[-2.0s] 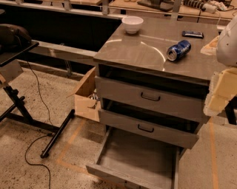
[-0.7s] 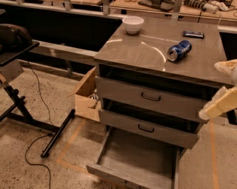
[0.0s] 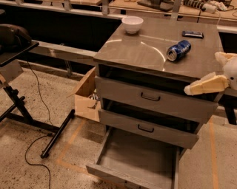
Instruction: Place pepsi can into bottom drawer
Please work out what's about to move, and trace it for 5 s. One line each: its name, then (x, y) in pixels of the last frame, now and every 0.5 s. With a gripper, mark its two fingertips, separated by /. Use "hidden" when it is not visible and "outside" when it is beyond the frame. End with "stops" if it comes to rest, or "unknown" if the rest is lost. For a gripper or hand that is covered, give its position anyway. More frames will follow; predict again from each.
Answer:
robot gripper with yellow fingers: (186, 90)/(216, 55) (184, 85)/(218, 51) (181, 79)/(220, 49) (178, 72)/(220, 50) (175, 67)/(217, 52) (173, 66)/(215, 52) (171, 62)/(214, 49) (167, 59)/(211, 48) (163, 57)/(206, 48) (157, 56)/(199, 49) (155, 53)/(197, 48)

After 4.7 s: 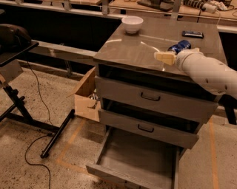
blue pepsi can: (179, 51) (179, 51) (179, 51) (179, 51) (179, 51) (175, 48) (174, 44) (176, 37) (182, 30) (190, 30) (192, 31)
robot gripper with yellow fingers: (156, 55)/(197, 50) (155, 52)/(197, 48) (155, 50)/(196, 47) (156, 49)/(194, 48) (157, 49)/(192, 48) (161, 48)/(185, 48) (163, 44)/(184, 43) (166, 38)/(185, 36) (171, 32)/(190, 28) (181, 35)/(200, 27) (183, 35)/(202, 27)

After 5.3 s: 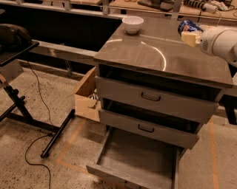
blue pepsi can: (191, 31) (197, 37) (200, 45) (198, 54) (193, 67) (187, 80) (182, 103) (169, 123) (158, 134) (151, 141) (150, 141)
robot gripper with yellow fingers: (183, 35)/(201, 27) (191, 41)/(209, 33) (196, 49)/(212, 40) (196, 59)/(210, 48) (192, 72)/(204, 61) (189, 86)/(197, 73) (184, 110)/(190, 95) (169, 131)/(175, 114) (157, 141)/(165, 125) (148, 149)/(157, 132) (147, 148)/(156, 133)

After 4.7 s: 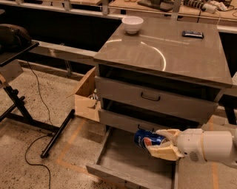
blue pepsi can: (150, 141) (150, 140) (147, 144) (143, 150) (142, 150) (142, 148) (140, 148) (138, 149) (136, 152) (134, 155) (133, 155)
robot gripper with yellow fingers: (148, 149)/(157, 133) (147, 148)/(156, 133) (144, 150)/(153, 137) (140, 156)/(148, 144) (139, 157)/(147, 145) (139, 155)/(147, 143) (137, 154)/(145, 143) (134, 155)/(142, 144) (132, 158)/(140, 147) (131, 161)/(138, 151) (129, 160)/(137, 151)

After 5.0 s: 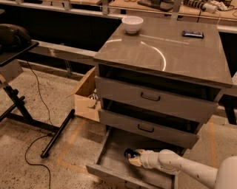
blue pepsi can: (133, 155) (132, 154) (131, 154) (131, 156) (135, 164) (145, 171) (158, 175) stops
robot gripper with yellow fingers: (129, 160)/(137, 151) (129, 159)/(136, 150) (128, 159)/(135, 149) (128, 162)/(135, 152) (127, 167)/(138, 152) (127, 169)/(144, 150) (131, 166)/(153, 146) (141, 162)/(165, 143) (153, 160)/(176, 145) (168, 158)/(189, 147) (180, 157)/(200, 148)

